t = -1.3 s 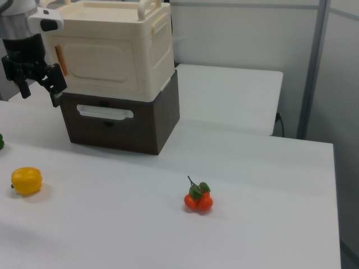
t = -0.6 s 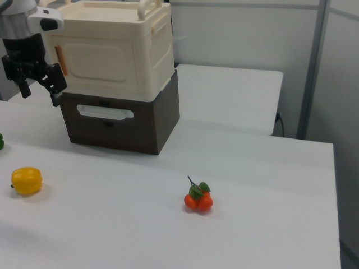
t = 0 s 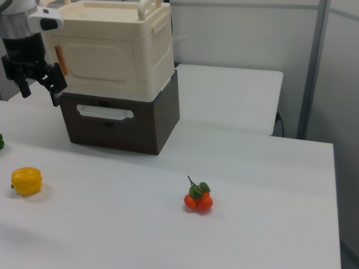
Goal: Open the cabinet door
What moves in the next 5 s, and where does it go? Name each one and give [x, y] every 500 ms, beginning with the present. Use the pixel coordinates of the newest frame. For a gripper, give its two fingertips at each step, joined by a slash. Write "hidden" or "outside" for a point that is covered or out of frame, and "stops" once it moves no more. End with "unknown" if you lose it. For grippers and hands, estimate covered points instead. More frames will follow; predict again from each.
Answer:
gripper: [57, 105]/[29, 98] [58, 95]/[29, 89] [69, 70]/[41, 66] [66, 62]/[38, 59] [68, 57]/[42, 53] [64, 55]/[41, 52] [65, 59]/[46, 57] [66, 57]/[51, 56] [66, 57]/[58, 57] [63, 57]/[59, 57] [62, 57]/[59, 57]

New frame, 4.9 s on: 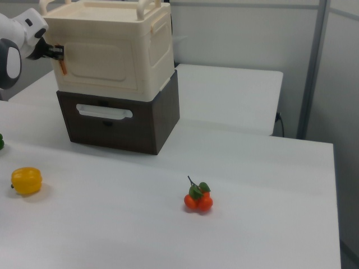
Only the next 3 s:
cream cabinet door with brown handle: [95, 63] [94, 63] [94, 66] [94, 69] [100, 73] [114, 79] [127, 85]
gripper: [62, 57]/[59, 57] [60, 59]/[57, 58] [57, 63]/[53, 62] [62, 72]/[50, 70] [76, 89]/[54, 86] [107, 103]/[79, 99] [94, 99]/[65, 95]

